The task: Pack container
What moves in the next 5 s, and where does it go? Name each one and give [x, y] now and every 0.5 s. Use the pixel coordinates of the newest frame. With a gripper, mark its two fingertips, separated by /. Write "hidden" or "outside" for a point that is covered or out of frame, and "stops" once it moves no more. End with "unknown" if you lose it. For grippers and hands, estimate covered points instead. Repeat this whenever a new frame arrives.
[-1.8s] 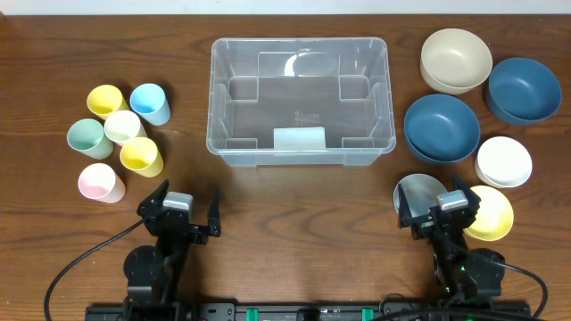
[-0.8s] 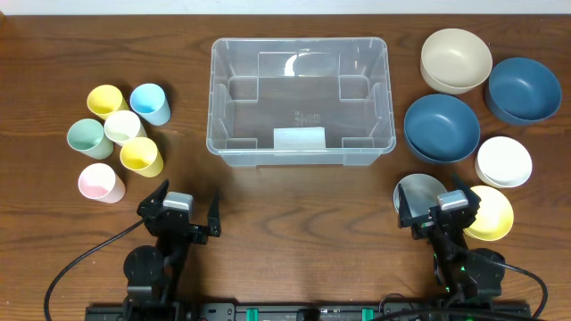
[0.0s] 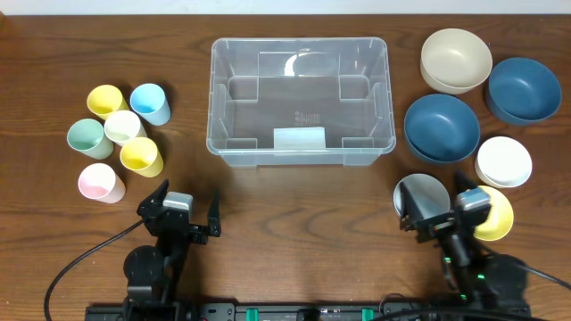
large dark blue bowl: [442, 128] [442, 128] [442, 128] [442, 128] [438, 132] [432, 138] [425, 133] [393, 104] [361, 74] [337, 63] [325, 79]
robot's right gripper: [406, 181]/[455, 168] [446, 84]/[496, 85] [440, 106]/[482, 123] [455, 141]/[481, 158] [451, 160]/[462, 170] [457, 160]/[457, 160] [464, 160]/[464, 160] [495, 98]/[495, 98] [384, 53]/[384, 53] [369, 76]/[369, 76] [351, 79]/[351, 79]

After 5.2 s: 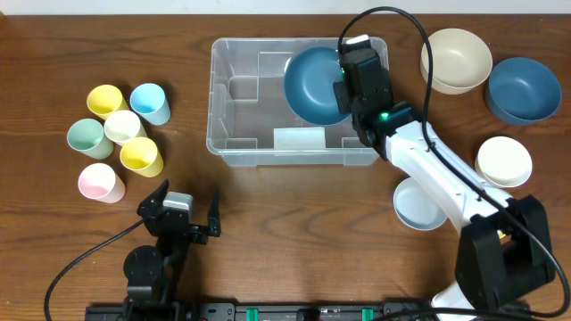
large dark blue bowl: [320, 86] [325, 90] [330, 94] [335, 97] stops
large dark blue bowl: [524, 91] [524, 91] [524, 91] [524, 91] [524, 91] [524, 91] [524, 91] [532, 77] [541, 63] [419, 44] [342, 54]
large beige bowl: [456, 61] [456, 61] [456, 61] [456, 61] [456, 61] [456, 61] [456, 61] [450, 59] [444, 57] stops
robot's right gripper: [361, 75]/[361, 75] [361, 80]/[361, 80] [359, 78]/[362, 78] [357, 77]/[368, 75] [433, 34]/[473, 45] [543, 102]/[565, 129] [536, 102]/[553, 124] [532, 117]/[532, 117] [560, 103]/[560, 103] [450, 17]/[450, 17] [366, 52]/[366, 52]

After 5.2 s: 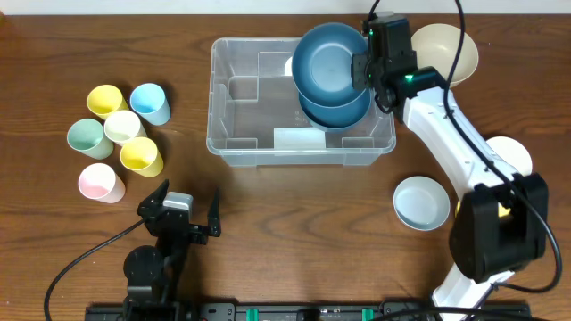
large dark blue bowl: [333, 65] [334, 83] [335, 95] stops
large beige bowl: [443, 56] [443, 56] [443, 56] [443, 56] [446, 51] [456, 38] [465, 26] [452, 28] [404, 54] [356, 80] [337, 91]
robot's right gripper: [368, 62]/[368, 62] [359, 78]/[379, 77] [369, 45]/[396, 45] [475, 39]/[496, 48] [455, 70]/[470, 78] [450, 86]/[456, 89] [470, 76]/[470, 76] [462, 17]/[462, 17] [371, 70]/[371, 70] [352, 76]/[380, 82] [383, 55]/[424, 66]

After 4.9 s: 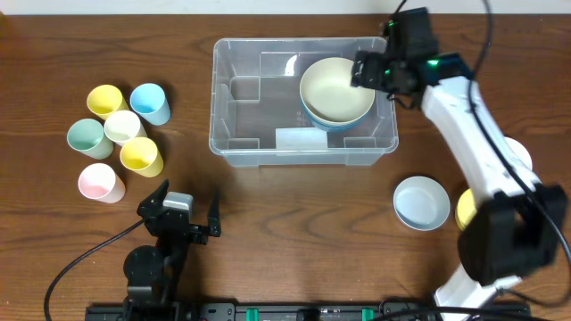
small white bowl: [503, 162] [503, 162] [503, 163] [503, 165] [503, 169] [423, 121] [337, 69] [284, 62] [273, 72] [274, 79] [264, 86]
robot's right gripper: [355, 69]/[392, 77] [487, 89]/[529, 120] [484, 135]/[509, 157] [475, 147]/[493, 163] [483, 152]/[483, 152] [492, 54]/[492, 54] [305, 55]/[305, 55] [258, 67]/[258, 67] [250, 79]/[250, 79] [252, 86]/[252, 86] [248, 85]/[258, 84]

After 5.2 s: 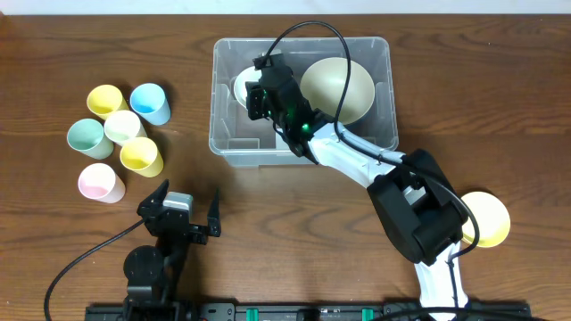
small grey-blue bowl: hidden hidden [421, 203] [421, 203] [421, 203] [421, 209] [409, 212] [381, 176] [364, 129] hidden hidden
robot's right gripper: [246, 85]/[258, 83] [275, 74]/[312, 68] [423, 121]/[469, 136] [406, 174]/[443, 185] [383, 202]/[410, 210] [392, 204]/[392, 204] [384, 214]/[384, 214] [348, 177]/[348, 177] [301, 108]/[301, 108] [260, 92]/[260, 92] [241, 93]/[241, 93]

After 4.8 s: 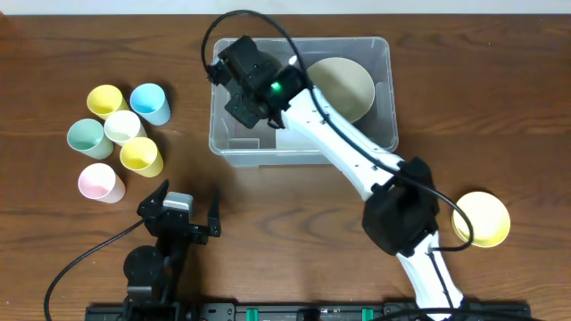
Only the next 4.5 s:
small grey-blue bowl: hidden [259, 61] hidden [258, 86] stops
robot's right gripper: [243, 99]/[243, 99] [243, 84]/[243, 84] [238, 89]/[249, 77] [256, 73]/[278, 55] [362, 27]/[411, 35] [393, 28]/[443, 38] [398, 11]/[450, 16] outside [426, 27]/[484, 32] [453, 151]/[502, 171]

